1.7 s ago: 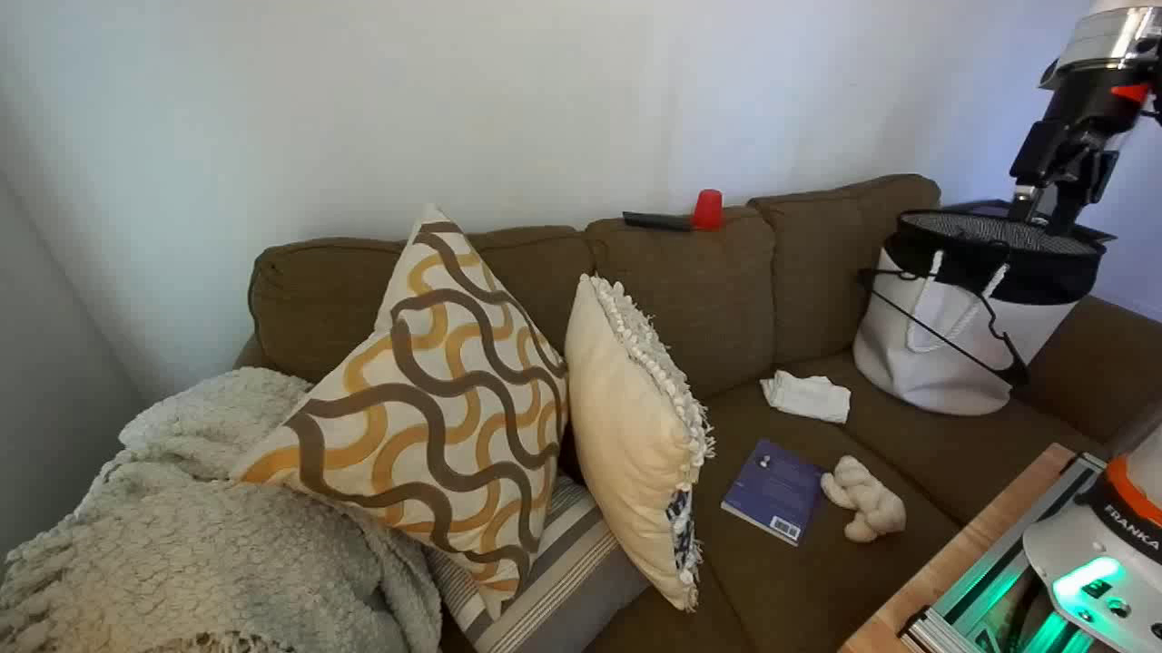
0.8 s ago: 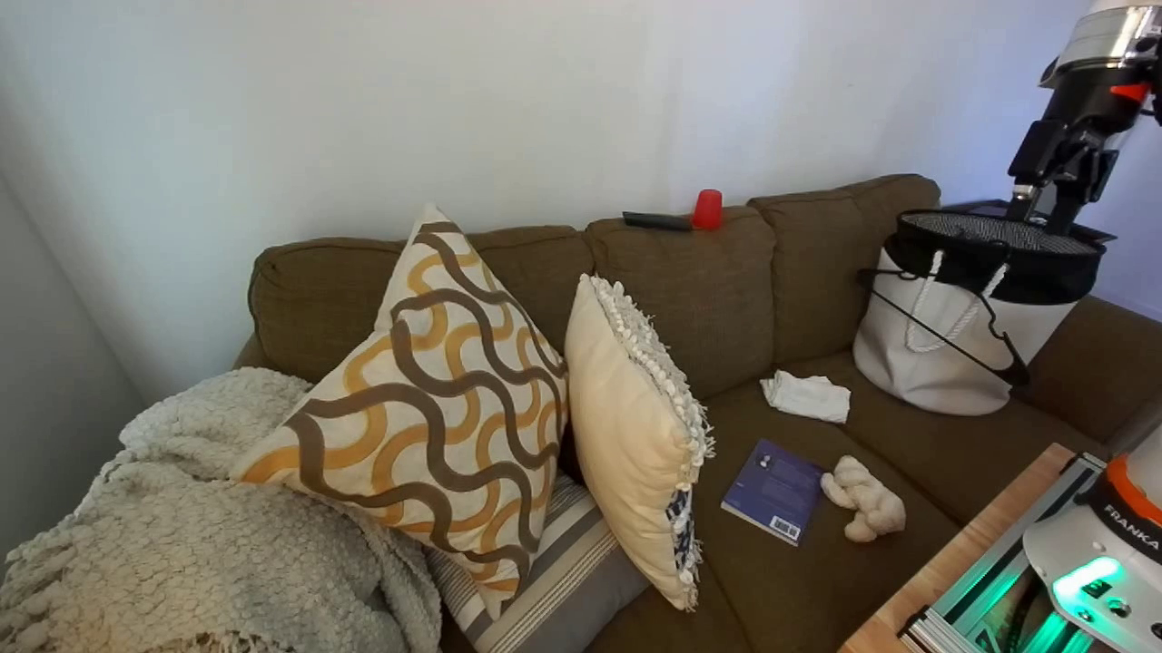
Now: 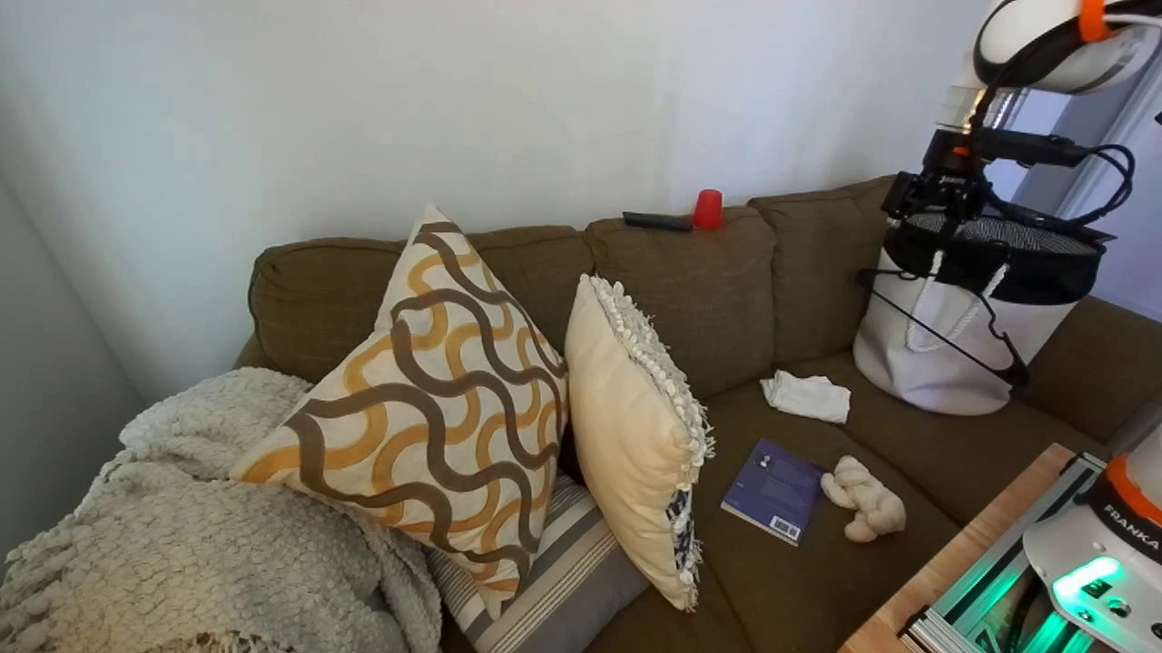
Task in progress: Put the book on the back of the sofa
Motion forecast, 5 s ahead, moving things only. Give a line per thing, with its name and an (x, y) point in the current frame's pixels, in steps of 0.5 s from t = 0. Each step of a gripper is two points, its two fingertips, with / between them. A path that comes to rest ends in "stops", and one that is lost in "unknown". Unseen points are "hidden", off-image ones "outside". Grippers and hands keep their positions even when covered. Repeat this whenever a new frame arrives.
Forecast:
gripper: (940, 246)/(894, 244) (917, 286)/(874, 290) (906, 292)/(867, 298) (866, 356)/(847, 364) (837, 389)/(823, 399) (806, 397)/(792, 406) (806, 403)/(793, 415) (799, 406)/(789, 417) (827, 435)/(832, 442) (812, 431)/(820, 437) (776, 432)/(779, 433)

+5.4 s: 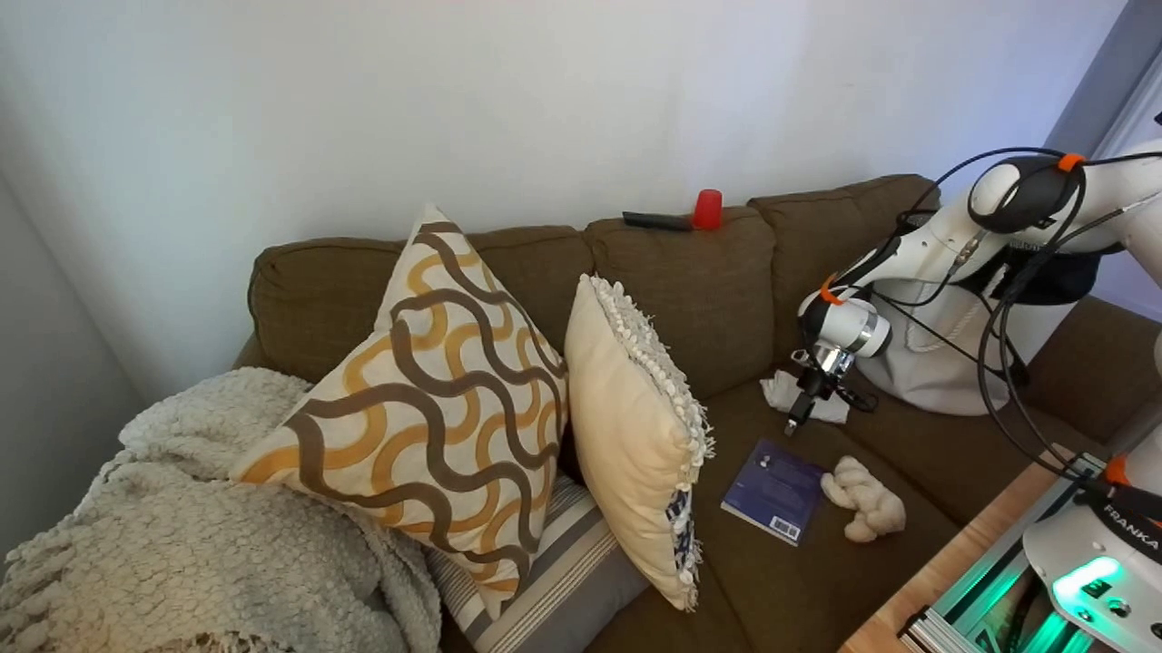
purple book: (773, 490) (773, 490) (773, 492) (770, 496) (792, 466) (793, 396) (784, 375) (798, 282) (817, 234) (810, 212) (786, 191)
gripper: (790, 437)/(788, 437) (786, 465)/(785, 463) (783, 469)/(784, 465) (780, 477)/(782, 475) (806, 440)/(810, 438) (818, 383)/(822, 380) (810, 364)/(815, 362) (815, 291)/(821, 289) (858, 233)/(864, 231) (846, 206)/(852, 203) (818, 198)/(822, 193)

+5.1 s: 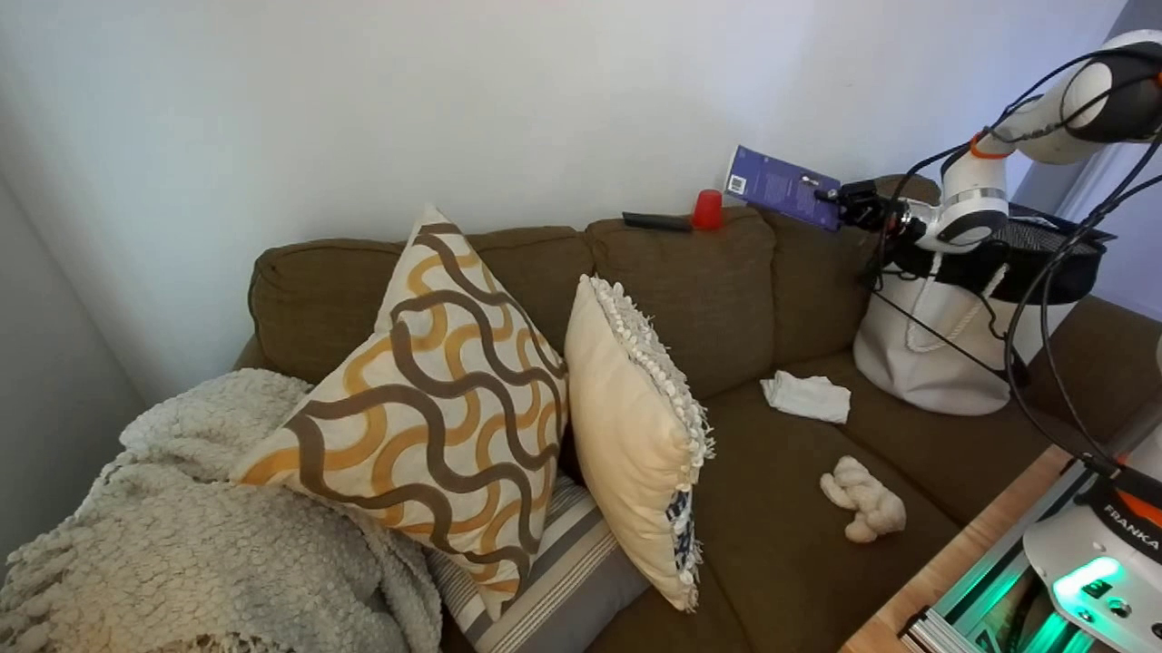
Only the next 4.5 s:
purple book: (782, 189) (774, 202) (786, 161) (788, 159) (785, 174) (767, 188) (744, 200) (731, 205) stops
gripper: (811, 203)/(815, 198) (801, 218)/(804, 213) (811, 172)/(815, 166) (809, 185)/(812, 180) (804, 189)/(807, 184) (790, 198)/(791, 193) (764, 210)/(766, 205) (751, 212)/(752, 207) (748, 223)/(750, 204) (781, 241)/(776, 212)

